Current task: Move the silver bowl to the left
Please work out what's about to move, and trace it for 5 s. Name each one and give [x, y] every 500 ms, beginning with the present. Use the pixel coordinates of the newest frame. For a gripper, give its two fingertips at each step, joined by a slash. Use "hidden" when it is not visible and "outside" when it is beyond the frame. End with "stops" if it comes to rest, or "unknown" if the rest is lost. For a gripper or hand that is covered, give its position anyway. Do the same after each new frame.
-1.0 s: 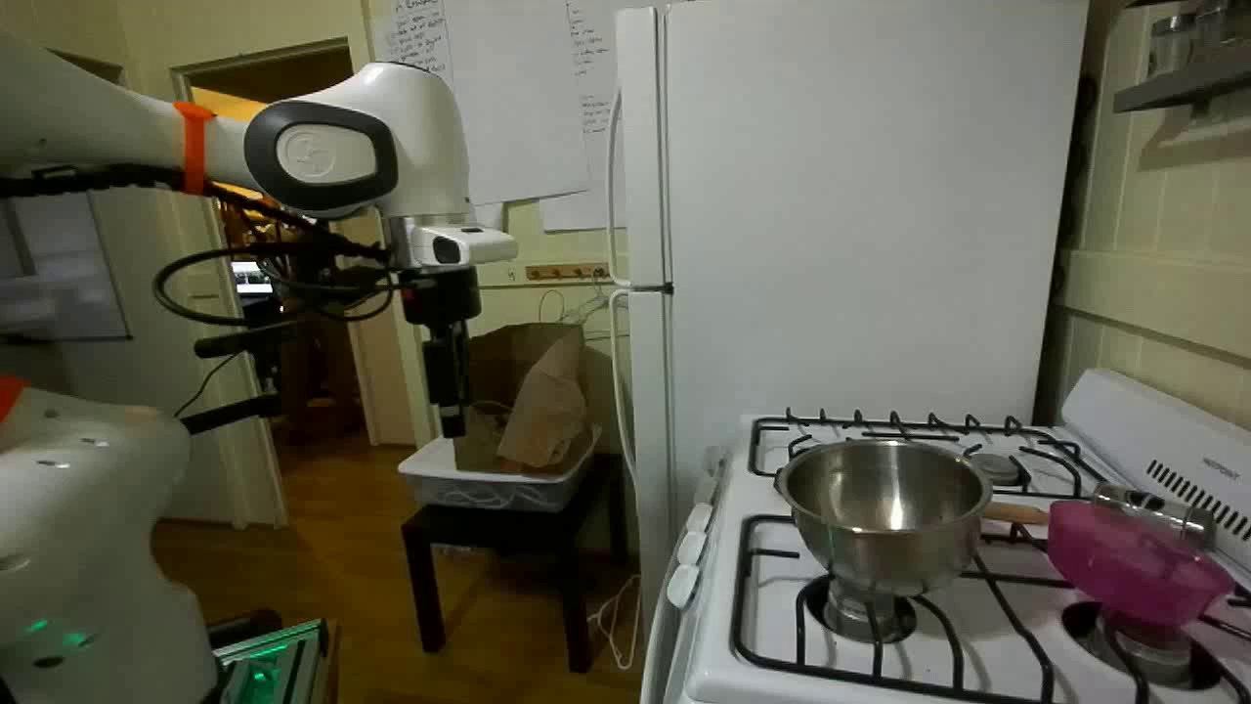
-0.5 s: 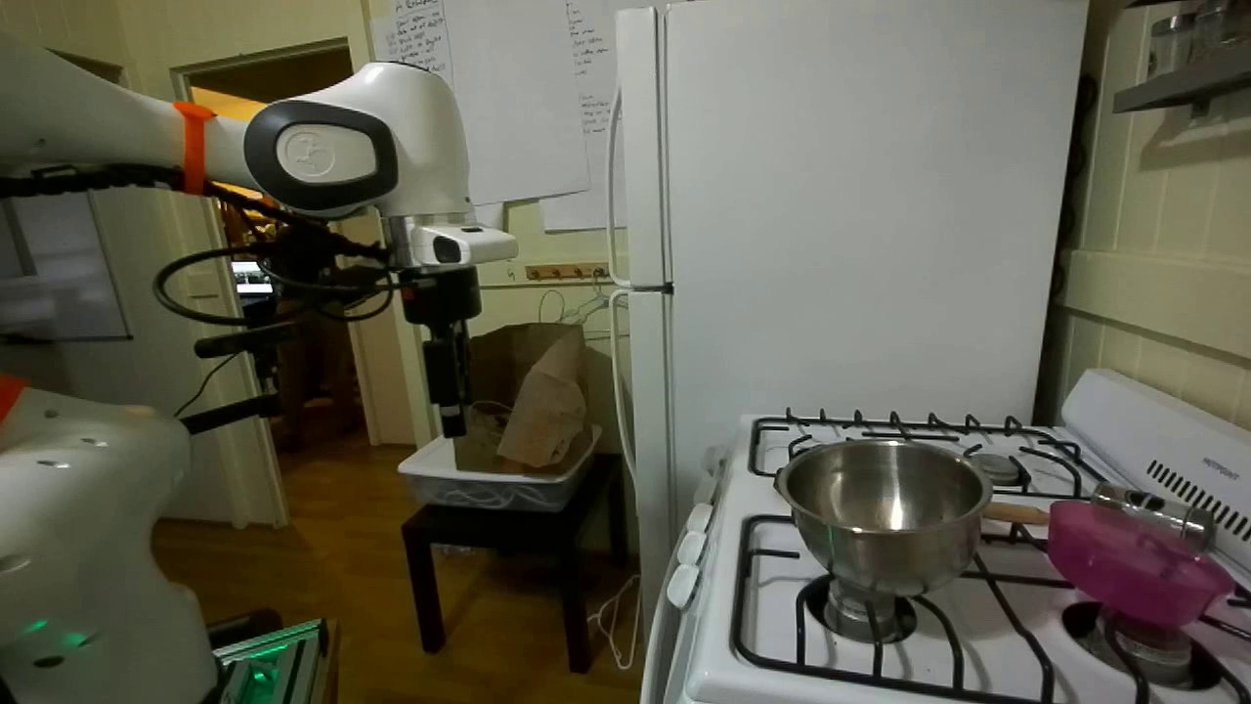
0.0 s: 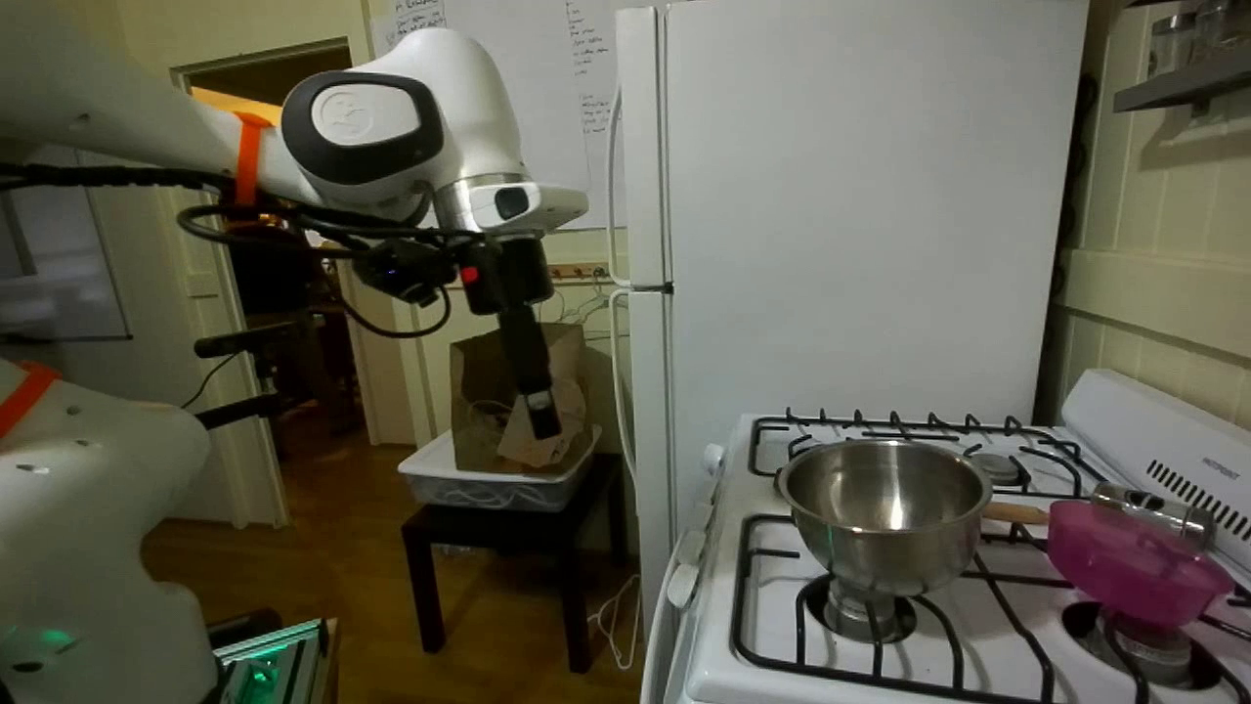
silver bowl: [887, 514] [887, 514] [887, 514] [887, 514] [887, 514] [887, 514] [890, 512] [894, 509] [883, 462] [868, 404] [854, 354]
gripper: [555, 437]/[551, 426] [748, 405]/[712, 395] [755, 400]/[717, 390] [783, 403]/[740, 394] [828, 433]/[779, 417] [846, 454]/[794, 434] [850, 479]/[813, 463] [837, 475]/[830, 472] [860, 426]/[854, 426] [828, 352]/[823, 353] [793, 354]/[788, 355]

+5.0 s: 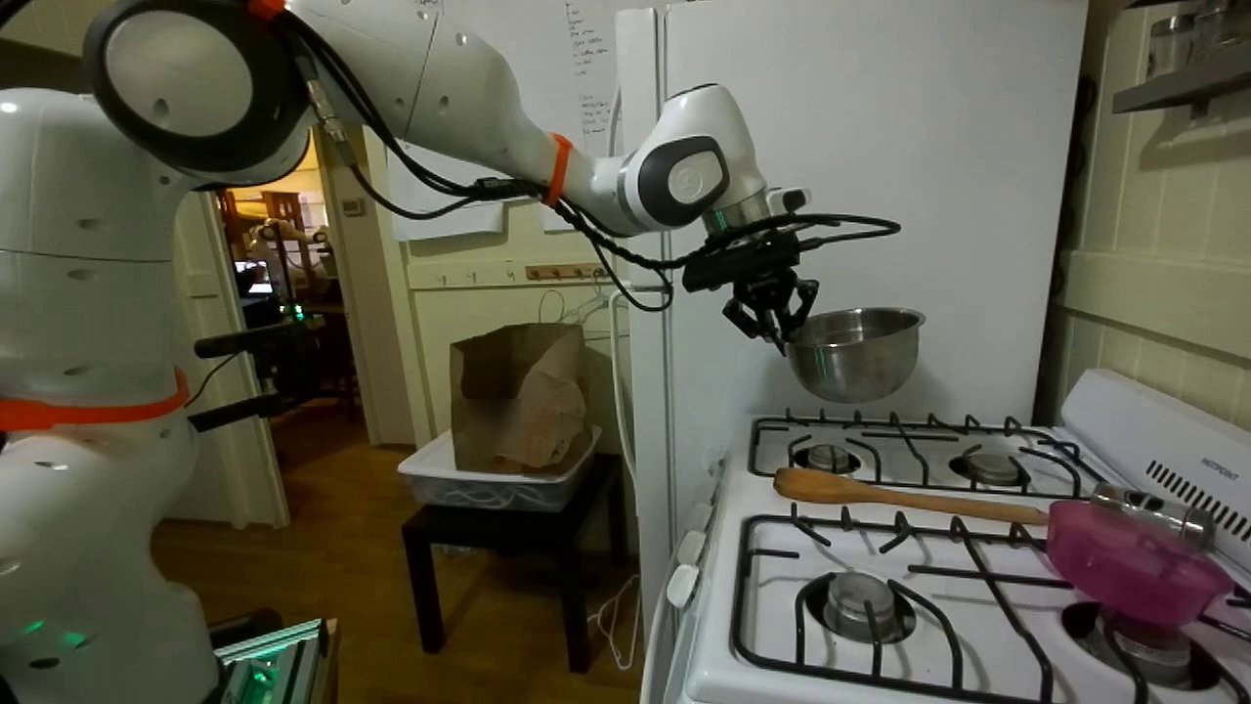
silver bowl: [854, 354] [833, 364] [807, 375] [810, 383] [815, 390] [823, 397] stops
gripper: [793, 354]/[788, 355] [774, 364]/[769, 365] [754, 375]/[749, 376] [753, 384]/[749, 385] [759, 394]/[754, 394] [770, 398]/[766, 399] [769, 399]/[765, 400] [775, 395]/[756, 398] [806, 350]/[754, 364] [741, 271]/[684, 281] [673, 230]/[625, 242]

